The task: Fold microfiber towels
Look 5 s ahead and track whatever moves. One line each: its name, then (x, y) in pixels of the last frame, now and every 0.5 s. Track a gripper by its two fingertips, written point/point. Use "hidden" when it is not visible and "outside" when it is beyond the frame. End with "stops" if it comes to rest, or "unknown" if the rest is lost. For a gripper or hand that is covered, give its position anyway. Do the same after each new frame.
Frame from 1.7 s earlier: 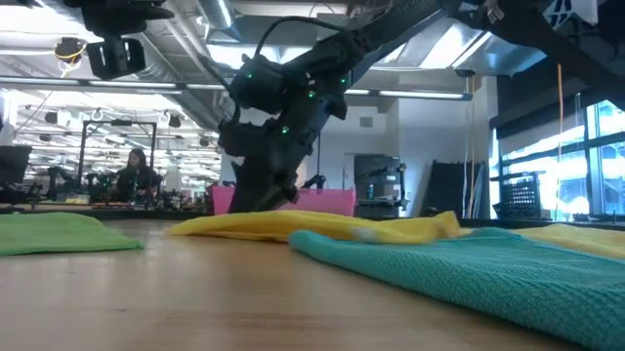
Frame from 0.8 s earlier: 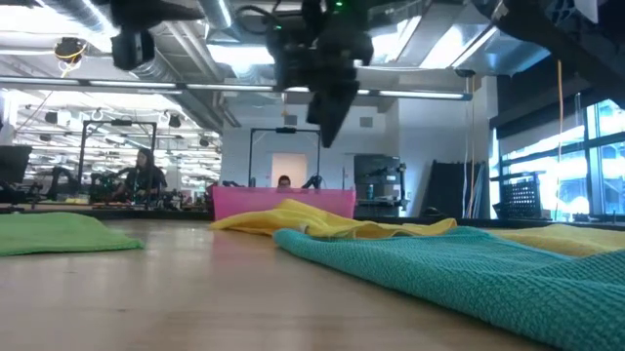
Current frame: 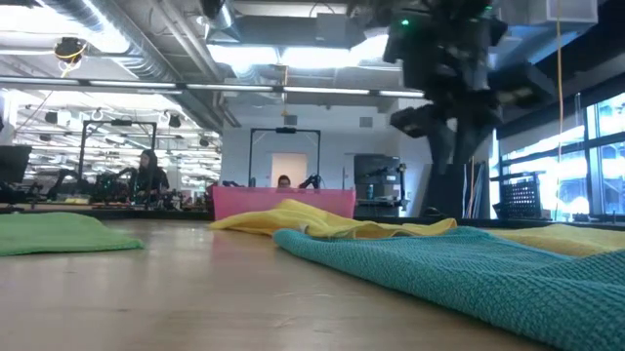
yellow microfiber towel: (327, 223) (327, 223) (327, 223) (329, 223) (329, 216) (325, 199) (321, 182) stops
robot's left gripper: outside outside outside outside outside (261, 21)/(264, 10) (286, 87)/(297, 70) (298, 129)/(318, 105) (304, 144)/(325, 120) (282, 175)/(304, 157) (272, 169)/(273, 169)
robot's right gripper: (456, 172)/(440, 174) (447, 206)/(422, 201) (467, 249)/(435, 244) (464, 255)/(445, 253) (423, 217)/(421, 217) (374, 145)/(373, 146) (347, 124)/(346, 125) (347, 125)/(347, 126) (336, 116)/(336, 116) (341, 118)/(341, 118) (342, 119)/(342, 120)

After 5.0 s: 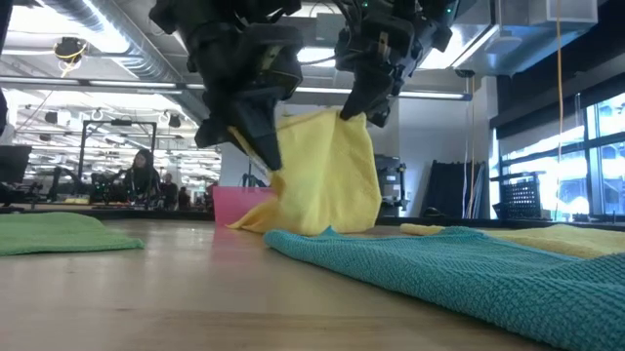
yellow microfiber towel: (318, 178) (291, 154) (276, 155) (281, 179) (289, 161) (289, 115) (273, 96) (269, 88) (254, 87) (248, 141) (257, 193)
robot's left gripper: (272, 169)/(273, 169) (205, 101)/(205, 101) (173, 130)/(173, 130) (214, 166)/(214, 166) (218, 133)/(218, 133) (227, 39)/(227, 39) (211, 26)/(211, 26) (187, 22)/(187, 22) outside (180, 139)/(180, 139) (196, 161)/(196, 161)
robot's right gripper: (342, 119)/(342, 120) (341, 73)/(341, 74) (328, 81)/(328, 83) (344, 150)/(344, 151) (345, 102)/(344, 103) outside outside outside outside (313, 109)/(313, 109) (316, 134)/(316, 135)

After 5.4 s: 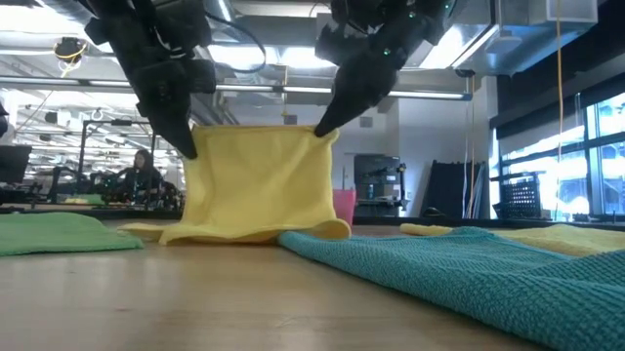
yellow microfiber towel: (256, 193) (254, 181) (244, 187) (220, 228) (218, 229) (217, 229) (214, 229) (227, 221) (251, 208) (275, 194) (287, 192)
robot's left gripper: (193, 159)/(193, 159) (172, 147)/(172, 147) (143, 159)/(141, 157) (103, 191)/(88, 181) (104, 173)/(94, 163) (165, 116)/(166, 104) (158, 115)/(160, 101) (161, 116)/(162, 103) (161, 119)/(161, 107) stops
robot's right gripper: (317, 137)/(317, 137) (323, 121)/(323, 122) (335, 167)/(333, 170) (346, 158)/(337, 172) (323, 161)/(326, 175) (302, 182)/(315, 209) (298, 204)/(309, 239) (299, 226)/(301, 232) (254, 124)/(254, 125) (287, 140)/(288, 140) (326, 188)/(326, 188)

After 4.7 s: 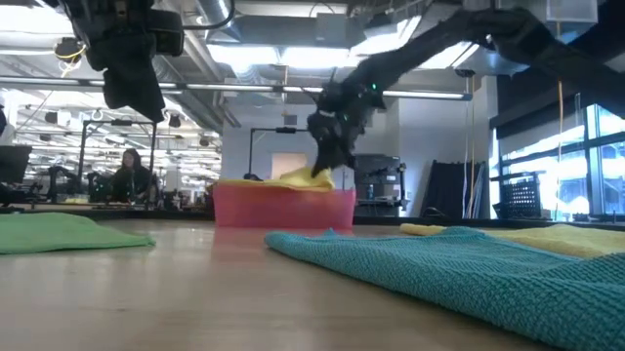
yellow microfiber towel: (285, 189) (288, 194) (291, 198) (294, 203) stops
green microfiber towel: (51, 235) (51, 235) (51, 235) (51, 235) (51, 235) (51, 235) (50, 235) (48, 236) (45, 237) (66, 219) (200, 174)
robot's left gripper: (160, 121)/(161, 109) (159, 121)/(161, 110) (158, 121)/(162, 110) (151, 139)/(152, 129) (136, 165)/(129, 153) (137, 177)/(133, 164) (133, 234)/(132, 233) (112, 257)/(119, 256) (88, 264)/(92, 262) (149, 203)/(149, 203) (281, 28)/(281, 28)
robot's right gripper: (312, 175)/(312, 176) (324, 185)/(326, 187) (335, 171)/(346, 181) (314, 102)/(322, 116) (340, 113)/(343, 129) (404, 125)/(406, 143) (496, 117)/(491, 144) (498, 102)/(489, 131) (462, 108)/(454, 132) (431, 120)/(428, 139) (379, 68)/(373, 87)

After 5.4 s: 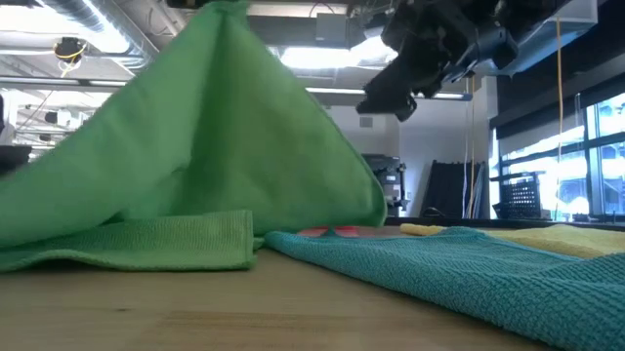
teal microfiber towel: (485, 273) (485, 273) (485, 273) (485, 273) (491, 273) (522, 269) (554, 254) (561, 252) stops
green microfiber towel: (207, 168) (156, 197) (125, 232) (126, 236) (127, 239) (127, 239) (127, 239) (127, 239) (138, 242) (157, 246) (176, 251)
robot's left gripper: (231, 16)/(231, 16) (189, 58)/(189, 58) (124, 125)/(123, 127) (239, 57)/(245, 50) (299, 21)/(307, 10) (293, 26)/(301, 16) (293, 24)/(302, 14) (298, 25)/(307, 15) (272, 13)/(280, 3) (265, 21)/(274, 11) (258, 36)/(266, 27)
robot's right gripper: (364, 94)/(357, 112) (358, 115)/(353, 136) (362, 112)/(357, 136) (375, 136)/(368, 161) (399, 212)/(382, 227) (527, 263)/(500, 269) (439, 151)/(437, 166) (316, 122)/(312, 150) (260, 166)/(260, 166) (228, 211)/(228, 211) (343, 286)/(343, 286)

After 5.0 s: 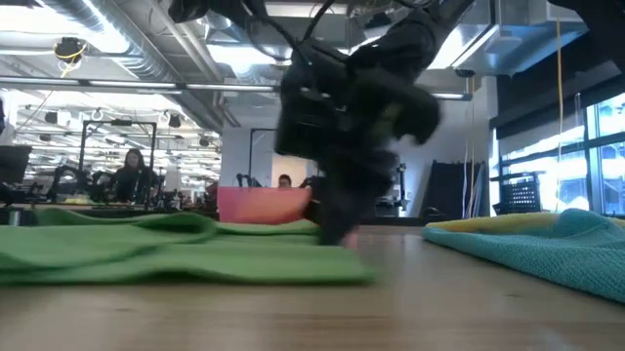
teal microfiber towel: (561, 252) (564, 245) stops
green microfiber towel: (176, 251) (317, 264) (322, 263) stops
robot's left gripper: (258, 36)/(266, 27) (243, 46)/(251, 38) (219, 98)/(227, 94) (235, 165)/(238, 162) (237, 192)/(239, 187) (181, 149)/(182, 141) (182, 153)/(182, 147) (116, 208)/(112, 205) (122, 223)/(115, 221) (164, 183)/(157, 173) (128, 220)/(113, 214)
robot's right gripper: (343, 286)/(343, 286) (447, 254)/(447, 254) (367, 187)/(367, 187) (473, 242)/(473, 242) (472, 197)/(471, 198) (452, 170)/(451, 171) (436, 169)/(435, 170) (421, 176)/(420, 177) (412, 176)/(413, 177) stops

